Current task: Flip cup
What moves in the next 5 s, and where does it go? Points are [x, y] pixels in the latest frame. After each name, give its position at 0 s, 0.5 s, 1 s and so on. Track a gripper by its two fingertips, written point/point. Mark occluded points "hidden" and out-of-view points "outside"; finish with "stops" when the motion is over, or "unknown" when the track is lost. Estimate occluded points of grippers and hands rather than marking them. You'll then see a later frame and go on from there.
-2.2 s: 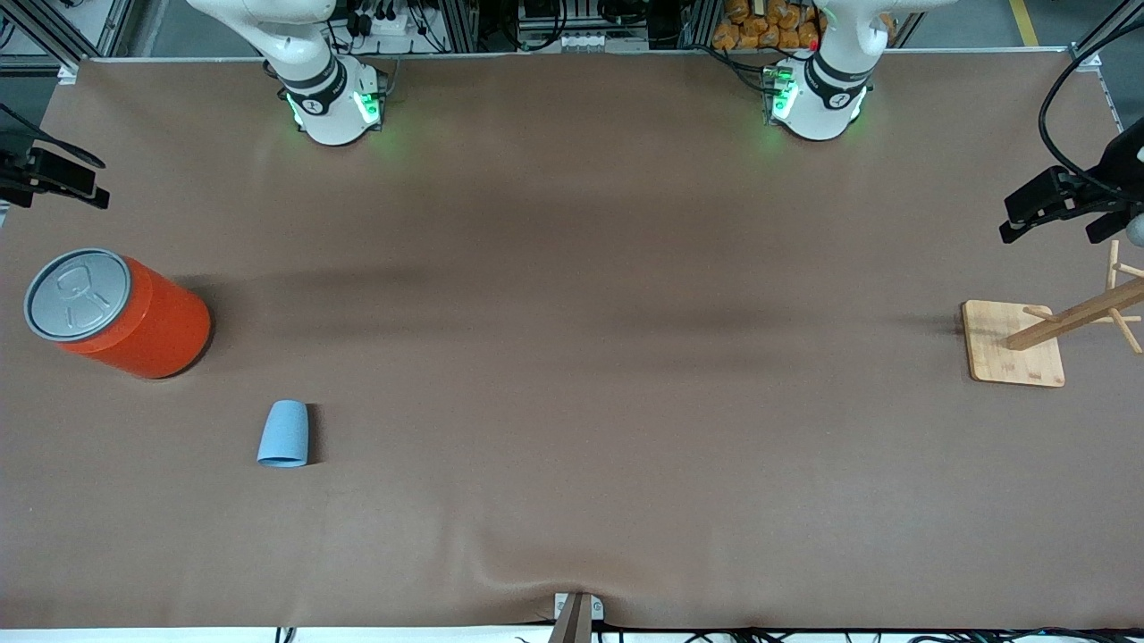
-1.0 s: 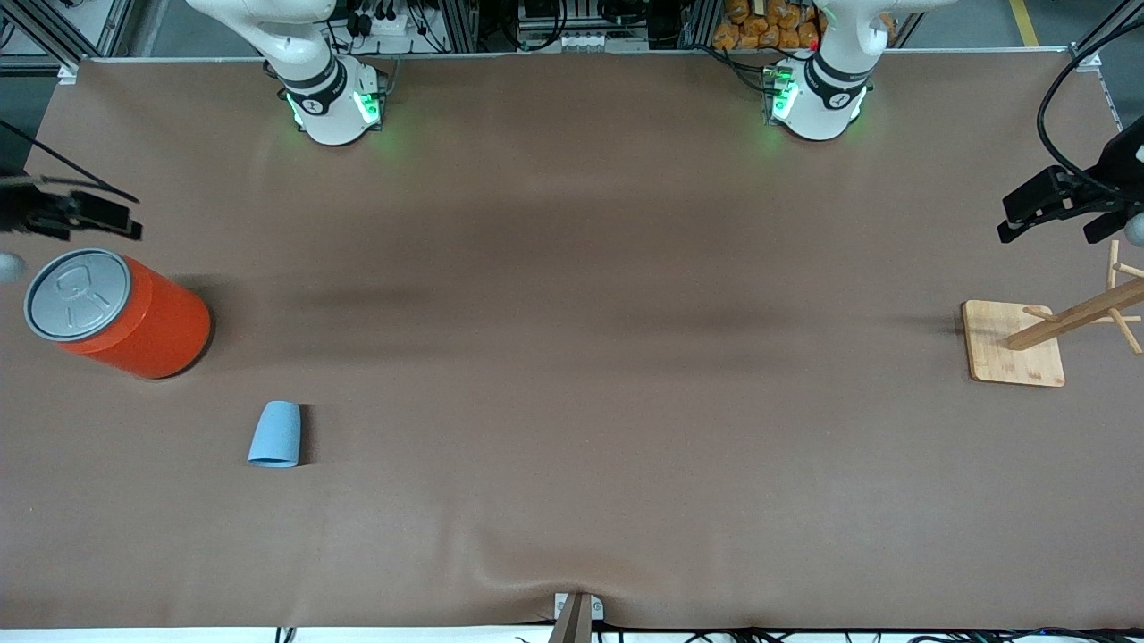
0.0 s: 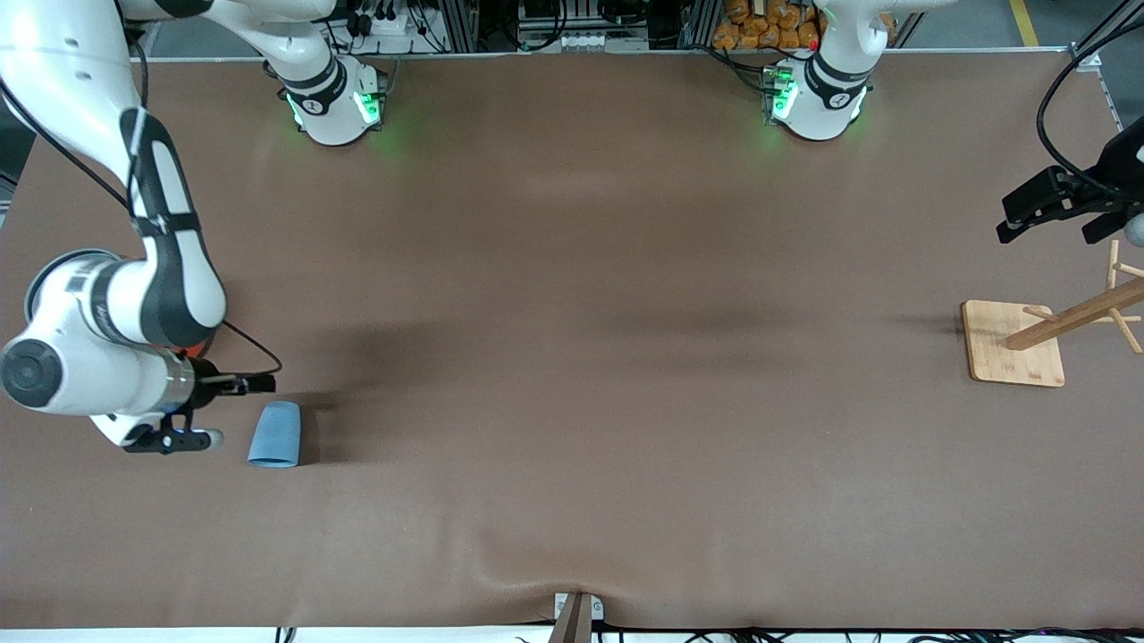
light blue cup: [275, 436] [275, 436] [310, 431] [353, 426] [396, 421] [469, 390] [543, 357] stops
robot's left gripper: [1002, 238]/[1081, 237] [1001, 238]/[1080, 238] [995, 237]/[1073, 237] [997, 238]/[1075, 238] [995, 240]/[1072, 240] [993, 241]/[1071, 241] [989, 245]/[1065, 245] [988, 245]/[1064, 245] [959, 259]/[1031, 260] [844, 264]/[902, 276] [741, 306]/[777, 312]
robot's right gripper: [220, 388]/[270, 386] [246, 417]/[295, 414] [255, 435]/[296, 427] [284, 435]/[319, 418] [356, 431]/[376, 393] [471, 405]/[475, 365] [525, 377]/[523, 339] [521, 382]/[519, 335] [487, 368]/[494, 317] [319, 382]/[343, 328] [247, 376]/[287, 329]

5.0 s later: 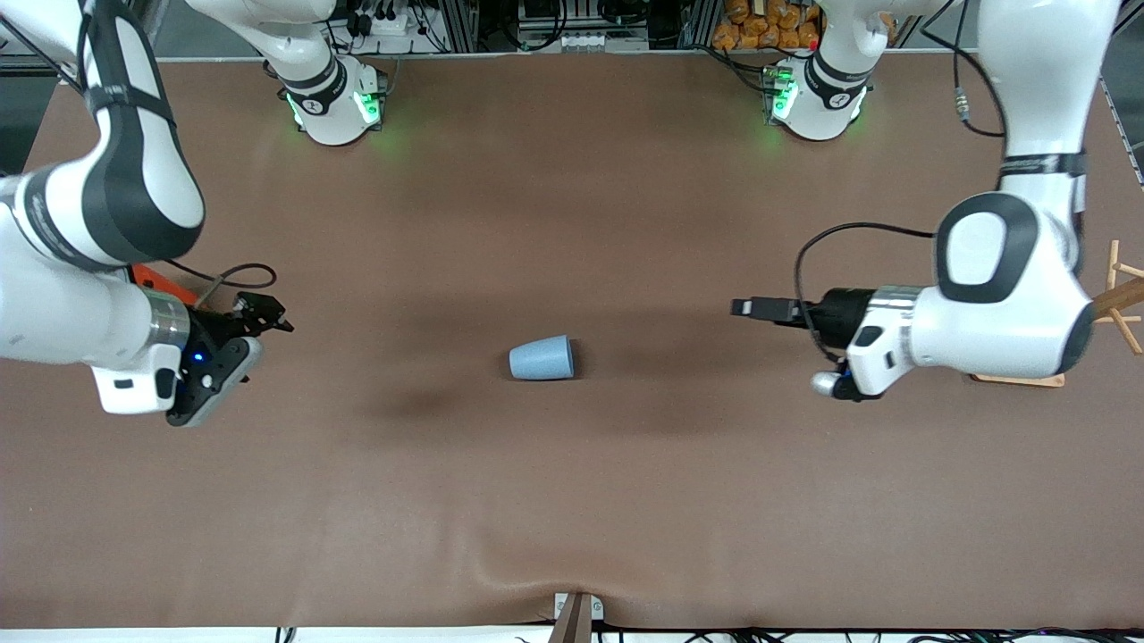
light blue cup: [542, 359] [542, 359] [542, 359] [542, 359] [542, 359] [542, 359] [543, 358] [543, 354] [568, 353] [652, 355] [755, 355]
robot's left gripper: [730, 308]/[766, 314] [630, 329]/[661, 332] [595, 350]/[618, 353] [567, 353]/[589, 354] [553, 350]/[573, 350] [546, 351]/[557, 352] [546, 355]/[547, 355] [539, 350]/[540, 350] [557, 349]/[559, 349] [636, 347]/[639, 347] [750, 344]/[753, 344]
robot's right gripper: [244, 373]/[286, 327] [149, 314]/[207, 275] [86, 251]/[149, 230] [106, 231]/[166, 221] [104, 232]/[165, 222] [68, 230]/[137, 225] [31, 224]/[97, 237] [27, 233]/[99, 237] outside/[71, 227] [1, 222]/[74, 226] [29, 221]/[102, 226]

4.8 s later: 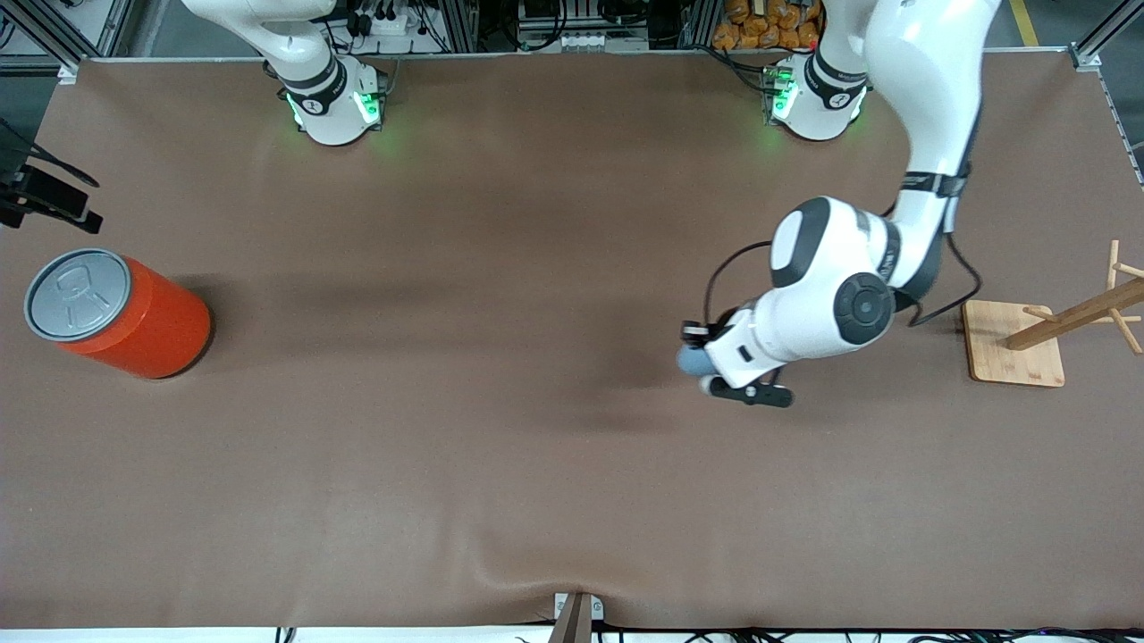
light blue cup: [704, 355] [793, 354] [842, 348] hidden [835, 341] stops
robot's left gripper: [693, 344]/[696, 344] [787, 343]/[790, 343] [825, 340]/[828, 340] [804, 339]/[824, 340] [795, 338]/[846, 341] [809, 343]/[865, 347] [832, 352]/[892, 356] [884, 314]/[954, 322] [918, 215]/[996, 222] [942, 229]/[1017, 232] [959, 238]/[1032, 238]
robot's right gripper: [24, 221]/[96, 226] [26, 221]/[100, 226] [15, 233]/[90, 239] [17, 239]/[93, 243] [14, 241]/[90, 245] [25, 244]/[103, 247] stops

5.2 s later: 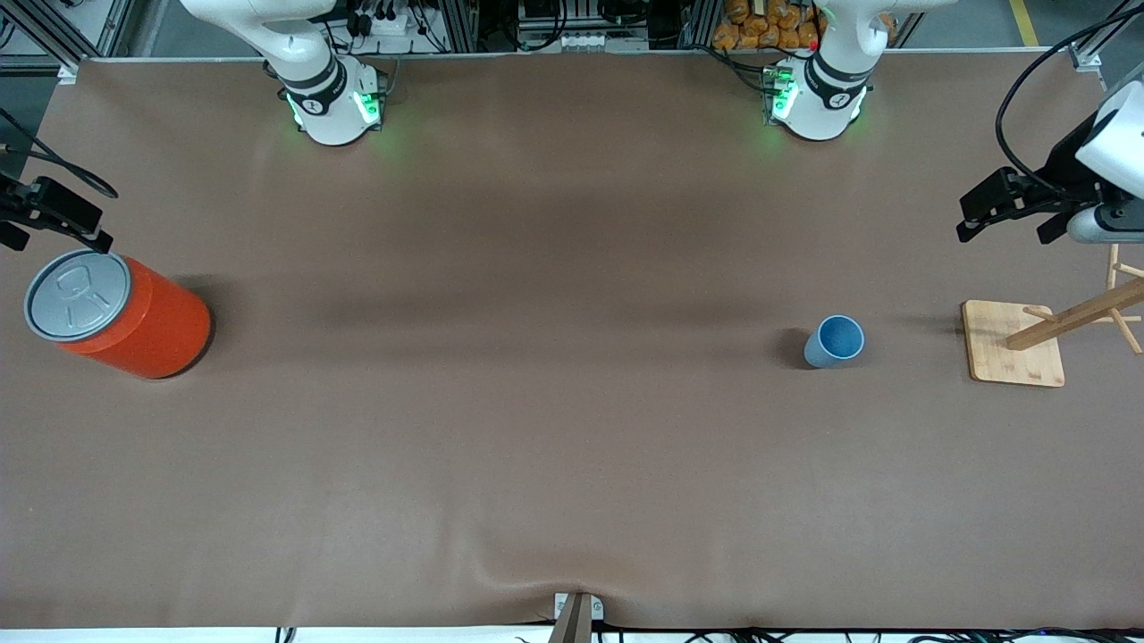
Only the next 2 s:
robot's left gripper: [962, 237]/[1036, 238] [996, 238]/[1070, 236] stops
robot's right gripper: [28, 244]/[105, 247] [37, 230]/[113, 233] [37, 218]/[113, 220] stops

